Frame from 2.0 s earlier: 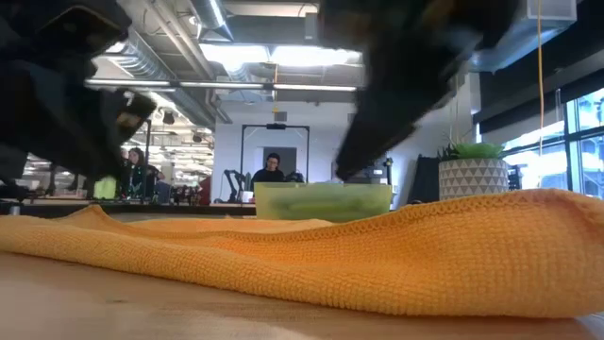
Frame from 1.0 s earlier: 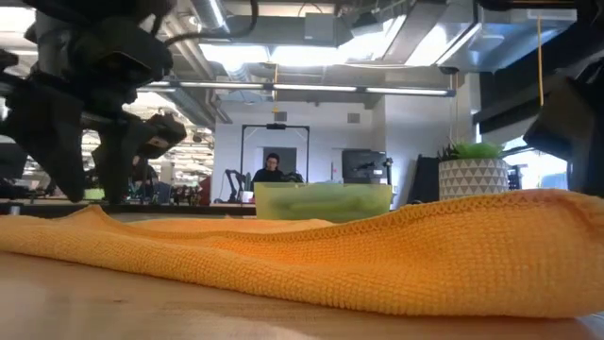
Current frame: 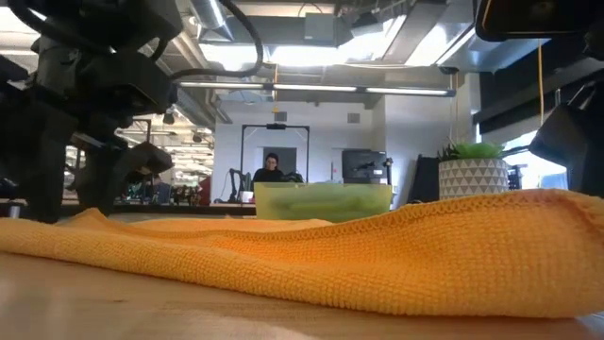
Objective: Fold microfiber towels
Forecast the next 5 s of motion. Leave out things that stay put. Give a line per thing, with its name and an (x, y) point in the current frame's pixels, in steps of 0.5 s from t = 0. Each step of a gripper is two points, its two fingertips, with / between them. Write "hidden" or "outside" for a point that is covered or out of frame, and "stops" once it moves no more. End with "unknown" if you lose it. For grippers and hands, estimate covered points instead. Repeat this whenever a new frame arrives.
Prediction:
orange microfiber towel: (340, 257) (340, 257) (340, 257) (340, 258) (341, 261) (343, 233) (341, 195) (329, 191) (315, 203) (319, 208) (322, 214)
robot's left gripper: (94, 233)/(52, 226) (112, 229)/(76, 221) (113, 230)/(86, 226) (104, 226)/(90, 224) (67, 224)/(67, 224) (60, 197)/(60, 197) (155, 128)/(155, 128) (207, 131)/(207, 131) (220, 144)/(220, 144) (226, 175)/(226, 175) (233, 185)/(233, 185)
robot's right gripper: outside outside outside/(585, 240) outside/(566, 286) outside/(592, 311) outside (552, 131)/(547, 130) (477, 156)/(476, 153) (446, 179)/(445, 177) (458, 195)/(457, 193) (448, 198)/(447, 195)

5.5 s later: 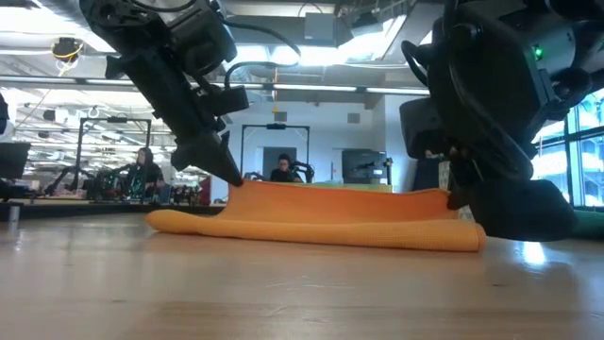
orange microfiber towel: (326, 219) (327, 225) (330, 226) (326, 229) (316, 230) (271, 232) (212, 235) (208, 235) (206, 235) (200, 235) (174, 236)
robot's left gripper: (239, 184)/(239, 184) (237, 181)/(237, 185) (234, 185)/(233, 189) (212, 227)/(210, 231) (185, 238)/(184, 241) (140, 240)/(139, 241) (40, 240)/(36, 237) (74, 216)/(66, 212) (124, 210)/(117, 213) (89, 236)/(83, 239) (71, 240)/(69, 238)
robot's right gripper: (454, 207)/(453, 204) (454, 206)/(453, 203) (459, 197)/(457, 190) (474, 197)/(474, 171) (412, 166)/(424, 155) (400, 157)/(404, 151) (425, 212)/(431, 207) (279, 106)/(290, 116) (276, 175)/(289, 175) (299, 236)/(311, 230) (262, 242)/(272, 235)

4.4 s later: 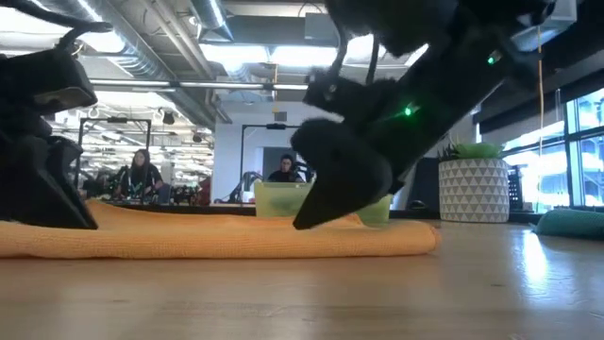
orange microfiber towel: (206, 235) (179, 236) (153, 237) (151, 240) (151, 240) (151, 240) (152, 239) (152, 238) (153, 228) (155, 215) (147, 190)
robot's left gripper: (93, 232)/(86, 236) (75, 239)/(72, 238) (64, 239)/(59, 237) (81, 165)/(77, 164) (36, 197)/(30, 199) (27, 196)/(20, 198) (32, 192)/(26, 194) (32, 192)/(25, 194) (15, 153)/(3, 154) outside (30, 178)/outside
robot's right gripper: (297, 226)/(309, 221) (262, 245)/(273, 239) (256, 210)/(264, 199) (145, 89)/(161, 98) (11, 194)/(67, 168) outside/(52, 249) outside/(54, 229) (20, 268)/(48, 250) (82, 244)/(84, 242) (134, 194)/(136, 192) (112, 127)/(114, 126)

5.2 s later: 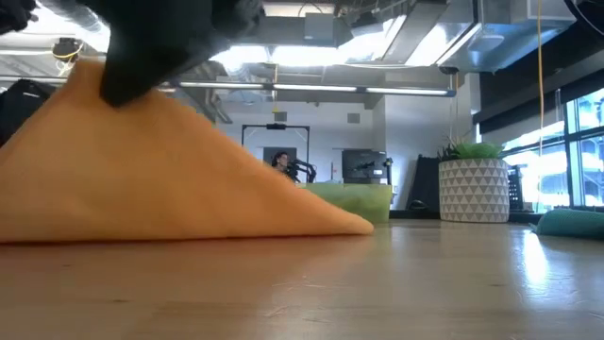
orange microfiber towel: (142, 176) (164, 181) (193, 185) (251, 186) (296, 184) (301, 196) (304, 204) (304, 200) (304, 207) (318, 212) (331, 217)
robot's left gripper: (21, 206)/outside (44, 210)/outside (43, 217)/(41, 217) (177, 162)/(177, 162) (234, 165)/(234, 165) (253, 167)/(253, 167) (251, 179)/(251, 180) (255, 172)/(255, 172) (261, 177)/(261, 178) (252, 189)/(251, 190) (265, 182)/(264, 184)
robot's right gripper: (113, 103)/(114, 102) (148, 98)/(150, 98) (224, 128)/(225, 127) (330, 131)/(330, 130) (353, 121)/(353, 119) (358, 162)/(359, 162) (358, 191)/(358, 190) (354, 180)/(355, 180) (355, 204)/(356, 203) (358, 206)/(358, 205) (357, 212)/(360, 210)

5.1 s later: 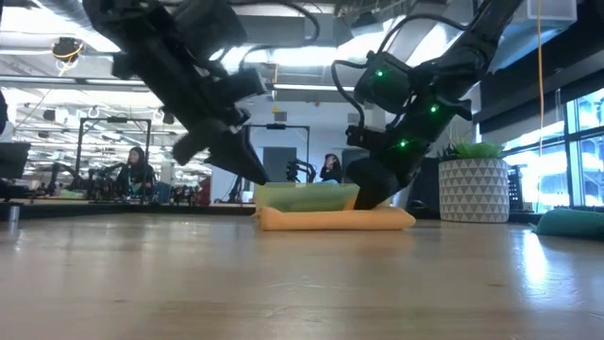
orange microfiber towel: (334, 218) (334, 218) (334, 218) (331, 218) (319, 206) (309, 151) (313, 131) (317, 136) (321, 141) (316, 141) (310, 140)
robot's left gripper: (264, 181)/(264, 183) (218, 196)/(217, 198) (155, 193)/(152, 196) (117, 187)/(113, 190) (110, 176)/(106, 179) (108, 177)/(104, 180) (115, 174)/(111, 177) (231, 95)/(234, 105) (289, 83)/(292, 84) (287, 96)/(293, 102) (281, 110)/(285, 117)
robot's right gripper: (355, 213)/(362, 209) (341, 152)/(348, 147) (354, 231)/(350, 205) (329, 237)/(328, 222) (318, 216)/(318, 215) (305, 116)/(305, 116) (323, 106)/(323, 106) (328, 115)/(328, 114) (327, 116)/(327, 116) (311, 111)/(311, 111) (310, 111)/(310, 111)

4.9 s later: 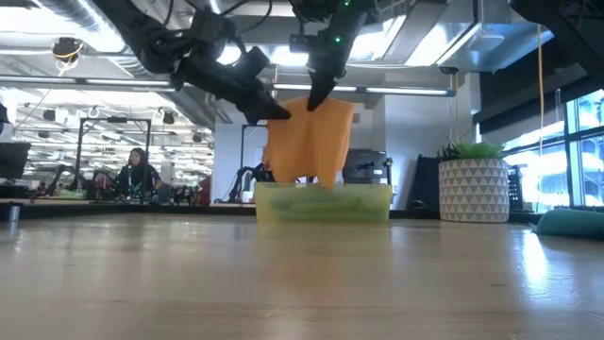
orange microfiber towel: (310, 140) (312, 141) (311, 147) (311, 140) (314, 144) (316, 167) (312, 175) (308, 182) (308, 183) (310, 186) (312, 190)
robot's left gripper: (283, 109)/(288, 115) (284, 112)/(285, 113) (284, 115)/(284, 115) (283, 107)/(283, 107) (278, 140)/(278, 140) (274, 158)/(274, 158) (270, 169)/(268, 170) (270, 160)/(268, 163) (243, 116)/(244, 117) (239, 116)/(239, 116) (238, 117)/(238, 118)
robot's right gripper: (309, 111)/(310, 111) (316, 116)/(316, 116) (335, 145)/(336, 147) (350, 137)/(350, 136) (351, 147)/(351, 146) (358, 173)/(358, 173) (359, 178)/(359, 179) (380, 165)/(381, 163) (313, 167)/(314, 167) (323, 193)/(324, 192) (314, 159)/(315, 159)

